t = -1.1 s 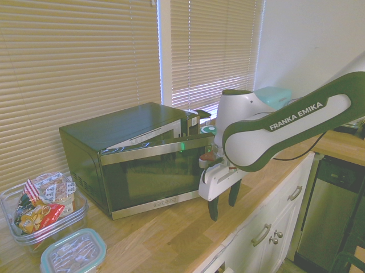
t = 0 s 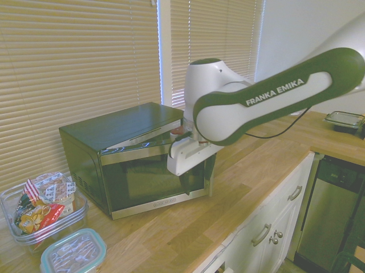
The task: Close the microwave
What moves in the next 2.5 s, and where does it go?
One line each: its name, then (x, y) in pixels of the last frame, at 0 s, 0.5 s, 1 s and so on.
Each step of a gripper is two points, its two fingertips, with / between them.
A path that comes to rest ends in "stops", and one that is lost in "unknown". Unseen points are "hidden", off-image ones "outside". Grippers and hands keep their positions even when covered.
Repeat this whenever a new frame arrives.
black microwave door: (159, 175) (156, 173) (151, 168) (147, 166) stops
gripper: (205, 177)/(187, 189) (190, 161)/(170, 171) (186, 150)/(167, 158) (183, 145)/(165, 153) (180, 145)/(163, 152) (185, 146)/(167, 153)

